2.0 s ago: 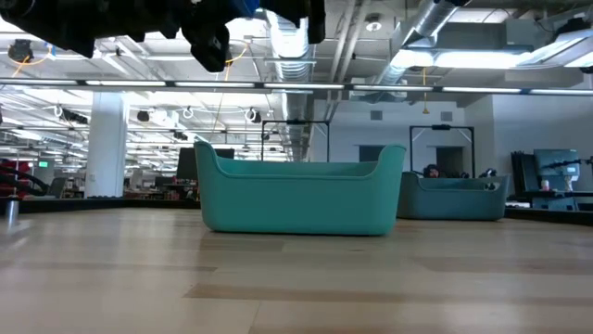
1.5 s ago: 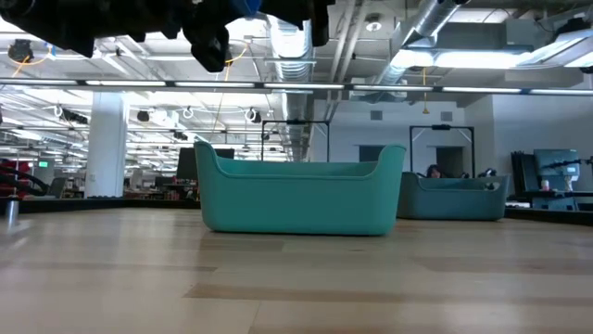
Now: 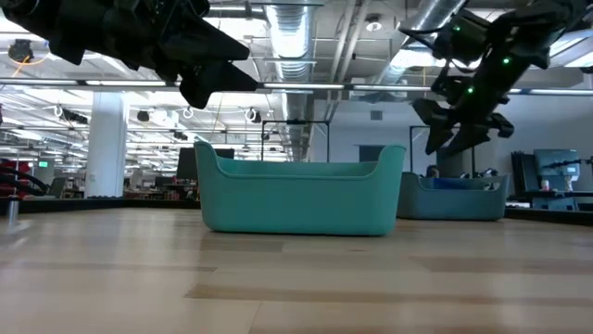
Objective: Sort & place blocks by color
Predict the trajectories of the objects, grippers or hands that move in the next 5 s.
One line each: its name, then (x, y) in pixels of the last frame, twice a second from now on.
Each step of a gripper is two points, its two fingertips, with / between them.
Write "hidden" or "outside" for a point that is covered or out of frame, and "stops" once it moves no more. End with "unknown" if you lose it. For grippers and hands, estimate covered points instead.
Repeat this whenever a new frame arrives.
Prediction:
yellow block: hidden hidden hidden hidden hidden hidden (19, 123) hidden (243, 29) (273, 98) hidden
robot's left gripper: (257, 82)/(248, 56) (251, 92)/(236, 66) (146, 115)/(66, 86) outside outside outside (67, 98)/(55, 96) outside (258, 21)/(256, 13) (280, 114)/(281, 109) (276, 132)/(285, 116)
robot's right gripper: (424, 152)/(443, 154) (389, 66)/(399, 84) outside outside outside outside outside outside/(366, 2) outside/(365, 9) stops

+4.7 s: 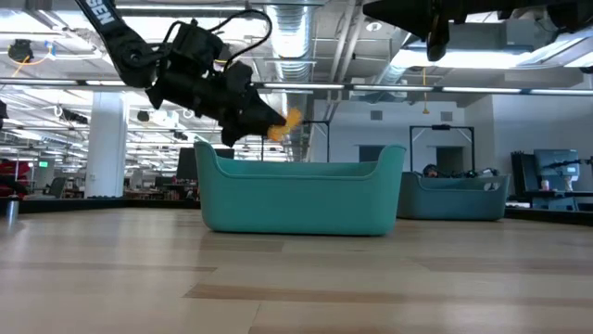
robot's left gripper: (280, 131)/(284, 122) (276, 80)/(278, 60) outside outside outside outside (156, 24)/(140, 9) (155, 25)/(140, 10) (153, 25)/(136, 12) (154, 30)/(138, 16) (123, 23)/(96, 2)
robot's right gripper: outside/(364, 13) outside/(364, 13) outside/(364, 13) outside/(300, 6) outside/(164, 1) outside/(95, 61) outside/(60, 103) outside/(53, 104) outside/(53, 110) outside/(71, 110) outside/(101, 120)

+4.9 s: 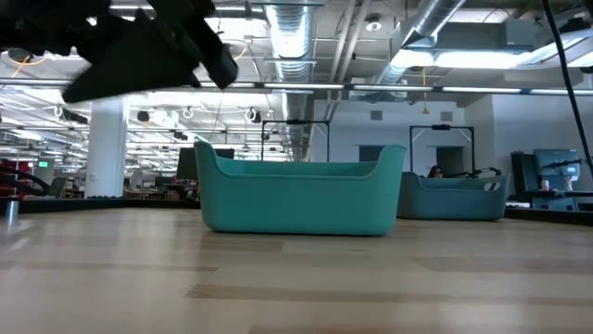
red block: hidden hidden hidden hidden hidden (0, 228) (71, 159) (188, 45) (249, 92) (272, 184) hidden
robot's left gripper: (136, 27)/(112, 9) (101, 7)/outside (56, 24)/outside outside outside outside (97, 98)/(61, 93) (190, 58)/(179, 56) (249, 102)/(242, 100) (249, 87)/(237, 73) outside
robot's right gripper: outside/(85, 101) outside/(87, 50) outside outside outside outside outside outside/(243, 15) outside outside outside

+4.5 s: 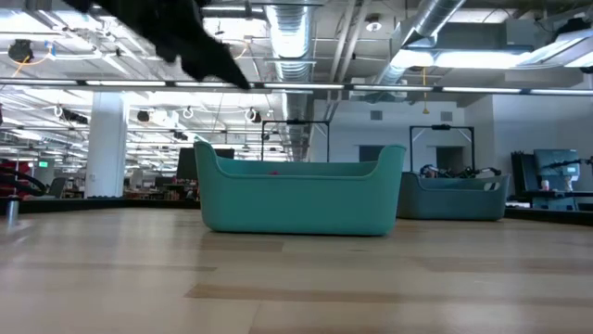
robot's left gripper: (249, 87)/(237, 73) outside (138, 25)/(137, 24) (139, 23)/(139, 23) (141, 6)/(141, 6) (137, 7)/(137, 7) outside (120, 21)/(120, 21) (113, 80)/(113, 80) stops
robot's right gripper: outside outside (399, 10)/(400, 13) (439, 53)/(439, 54) (457, 67)/(457, 67) (460, 88)/(460, 88) stops

